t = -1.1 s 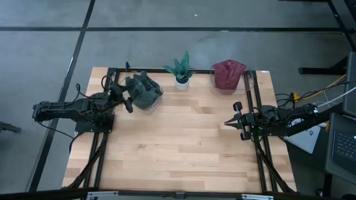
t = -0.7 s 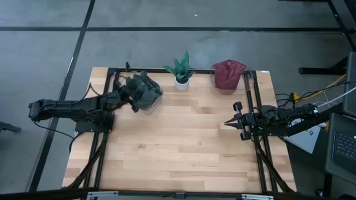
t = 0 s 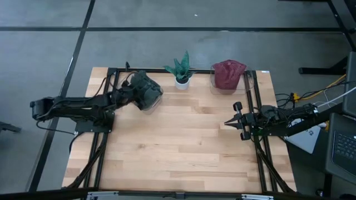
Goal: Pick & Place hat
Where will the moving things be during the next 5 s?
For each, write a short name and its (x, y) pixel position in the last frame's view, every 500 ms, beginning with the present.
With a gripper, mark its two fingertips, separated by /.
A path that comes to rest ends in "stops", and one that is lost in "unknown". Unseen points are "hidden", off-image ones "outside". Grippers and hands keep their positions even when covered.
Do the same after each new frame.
robot's left gripper: (143, 88)/(146, 92) (144, 86)/(148, 91) (143, 82)/(146, 87) (143, 100)/(144, 106) (142, 123)/(140, 130) (137, 120)/(135, 126) (135, 114)/(134, 121) (140, 117)/(139, 124) (139, 114)/(138, 120) (141, 110)/(140, 116) (141, 111)/(141, 118)

